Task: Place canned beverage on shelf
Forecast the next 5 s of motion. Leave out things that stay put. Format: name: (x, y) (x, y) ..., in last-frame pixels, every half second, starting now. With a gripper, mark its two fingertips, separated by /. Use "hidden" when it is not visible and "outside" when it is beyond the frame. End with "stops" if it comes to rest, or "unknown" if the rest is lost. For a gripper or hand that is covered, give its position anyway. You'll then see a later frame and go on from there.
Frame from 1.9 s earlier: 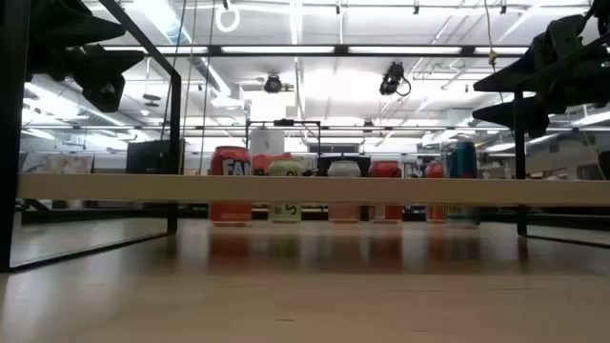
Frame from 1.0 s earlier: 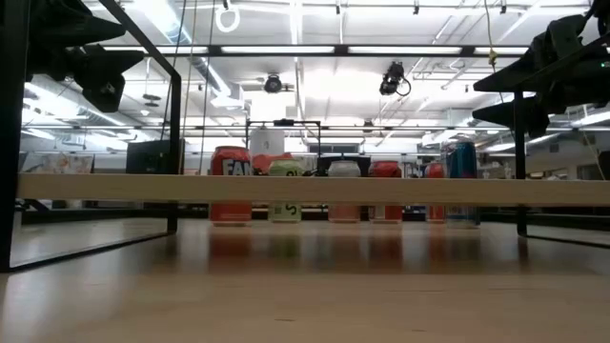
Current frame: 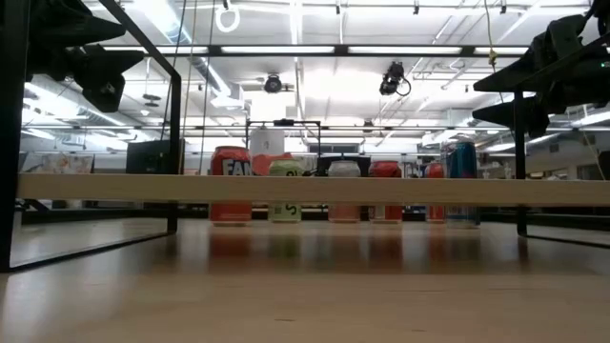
robot's left gripper: (141, 54)/(122, 30) (141, 54)/(122, 30) (141, 54)/(122, 30) (141, 54)/(122, 30) (141, 54)/(122, 30) (141, 54)/(122, 30) (147, 37)/(130, 11) (152, 38)/(140, 15) (168, 50)/(161, 31) (206, 72)/(206, 60) (243, 91)/(247, 83)
robot's right gripper: (471, 90)/(471, 116) (471, 90)/(471, 116) (471, 90)/(471, 116) (471, 90)/(471, 116) (471, 90)/(471, 116) (471, 89)/(471, 116) (471, 88)/(471, 115) (477, 31)/(471, 71) (470, 54)/(478, 87) (454, 70)/(458, 100) (437, 76)/(447, 98)

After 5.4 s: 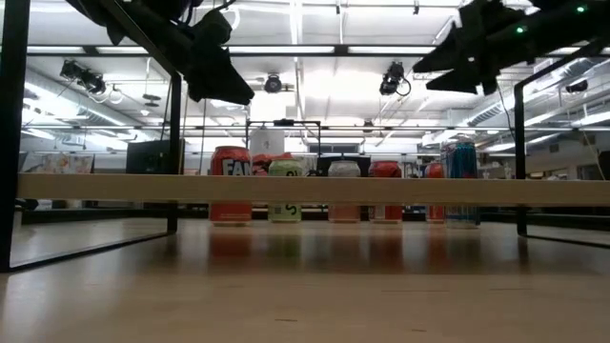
orange Fanta can: (231, 186) (231, 186) (231, 186) (231, 186) (231, 186) (231, 186) (234, 185) (239, 185) (238, 186) (241, 185) (244, 185)
robot's left gripper: (250, 102)/(255, 95) (242, 106)/(249, 103) (237, 116)/(245, 111) (246, 131)/(249, 127) (243, 140)/(239, 136) (242, 158)/(229, 159) (232, 165)/(238, 164) (231, 166)/(249, 161) (237, 164)/(245, 162) (241, 162)/(220, 166) (263, 149)/(229, 164)
robot's right gripper: (412, 70)/(425, 86) (388, 84)/(398, 97) (378, 94)/(389, 104) (370, 90)/(379, 101) (368, 82)/(374, 95) stops

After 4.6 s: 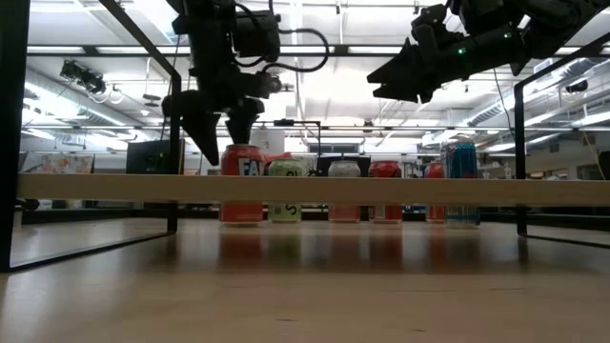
orange Fanta can: (242, 185) (244, 185) (239, 185) (235, 184) (234, 184) (234, 184) (234, 184) (243, 183) (247, 183) (232, 184) (223, 184)
robot's left gripper: (246, 159)/(218, 167) (265, 149)/(231, 163) (258, 157)/(232, 164) (252, 158)/(252, 158) (242, 161)/(254, 158) (247, 160)/(219, 166) (249, 159)/(226, 164) (238, 161)/(247, 160) (238, 161)/(254, 158) (229, 160)/(239, 164) (223, 160)/(230, 165)

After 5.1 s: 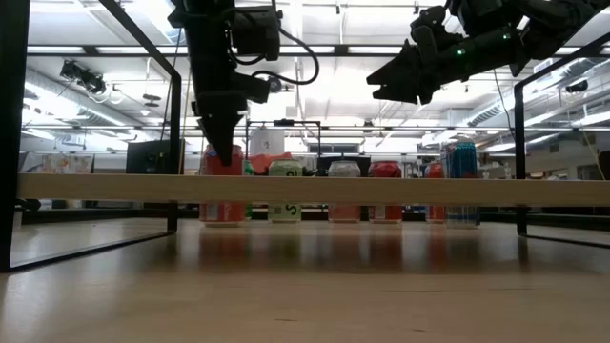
orange Fanta can: (222, 184) (224, 184) (234, 171) (250, 139) (266, 101) (262, 60) (245, 106) (233, 116) (230, 117) stops
robot's left gripper: (224, 160)/(229, 166) (227, 160)/(231, 166) (224, 161)/(232, 160) (247, 122)/(258, 114) (253, 85)/(271, 64) (235, 54)/(268, 17) (223, 92)/(262, 67) (211, 102)/(246, 89) stops
robot's right gripper: (366, 79)/(372, 93) (366, 79)/(373, 94) (366, 79)/(373, 93) (366, 79)/(373, 94) (366, 78)/(372, 94) (374, 56)/(374, 76) (396, 23)/(380, 51) (399, 29)/(382, 54) stops

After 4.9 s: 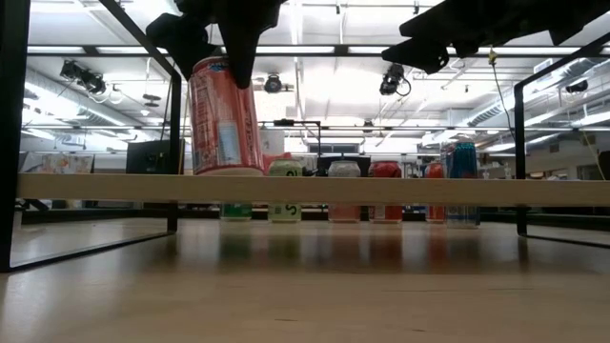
robot's left gripper: (207, 103)/(244, 88) (210, 104)/(250, 85) (212, 103)/(252, 82) (223, 79)/(263, 51) (271, 43)/(267, 0) (277, 56)/(273, 21) (283, 34)/(273, 8) (280, 47)/(261, 21) (288, 62)/(269, 39) (279, 83)/(245, 58) (282, 109)/(238, 89)
robot's right gripper: (399, 30)/(382, 54) (399, 30)/(382, 54) (399, 30)/(381, 54) (399, 30)/(382, 54) (400, 34)/(382, 58) (395, 51)/(382, 68) (381, 54)/(377, 70) stops

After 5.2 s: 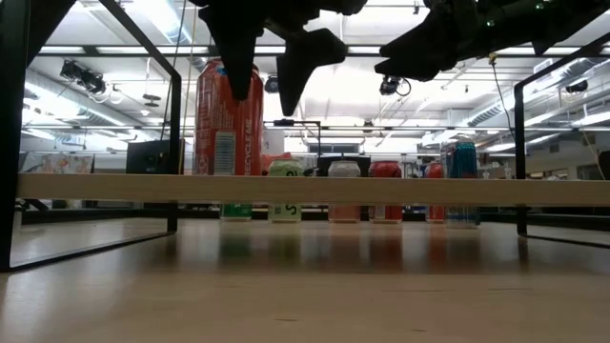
robot's left gripper: (288, 117)/(242, 103) (294, 116)/(253, 112) (308, 105)/(295, 96) (296, 123)/(288, 110) (274, 146)/(264, 136) (290, 128)/(284, 123) (285, 116)/(287, 113) (293, 131)/(301, 128) (289, 153)/(301, 152) (281, 172)/(294, 170) (284, 173)/(293, 171)
robot's right gripper: (379, 51)/(375, 68) (379, 51)/(375, 68) (379, 49)/(374, 67) (379, 51)/(375, 68) (379, 50)/(375, 68) (381, 65)/(379, 79) (386, 79)/(384, 89) (388, 83)/(386, 94) (382, 69)/(380, 80) stops

